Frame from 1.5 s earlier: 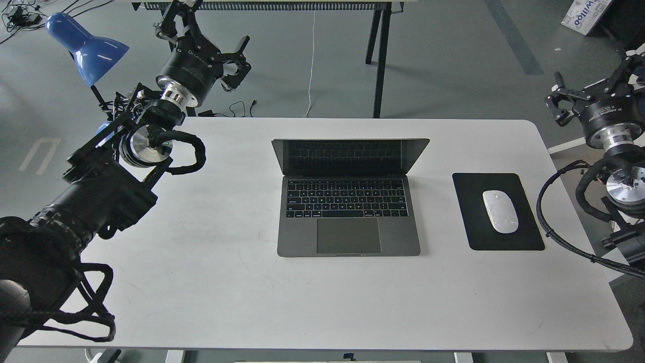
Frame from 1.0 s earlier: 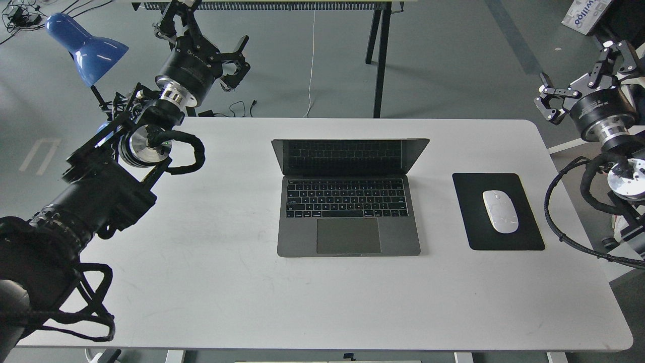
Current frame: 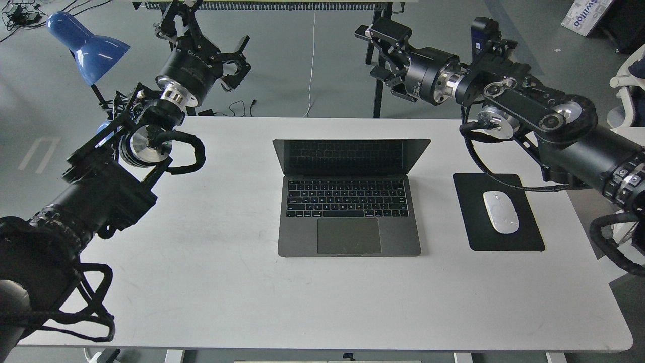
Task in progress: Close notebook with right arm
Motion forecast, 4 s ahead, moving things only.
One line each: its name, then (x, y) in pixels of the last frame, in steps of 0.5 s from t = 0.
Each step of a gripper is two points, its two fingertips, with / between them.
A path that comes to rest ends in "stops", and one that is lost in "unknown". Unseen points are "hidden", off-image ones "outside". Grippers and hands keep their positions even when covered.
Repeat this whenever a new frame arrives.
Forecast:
gray laptop: (349, 197) (349, 200) (349, 213) stops
robot's right gripper: (357, 34)/(371, 70) (336, 77)/(347, 114) (328, 136)/(340, 171) (340, 178)/(351, 212) (344, 194)/(356, 226) (359, 140)/(368, 176) outside/(469, 48) (593, 7)/(540, 47) (591, 22)/(535, 53)

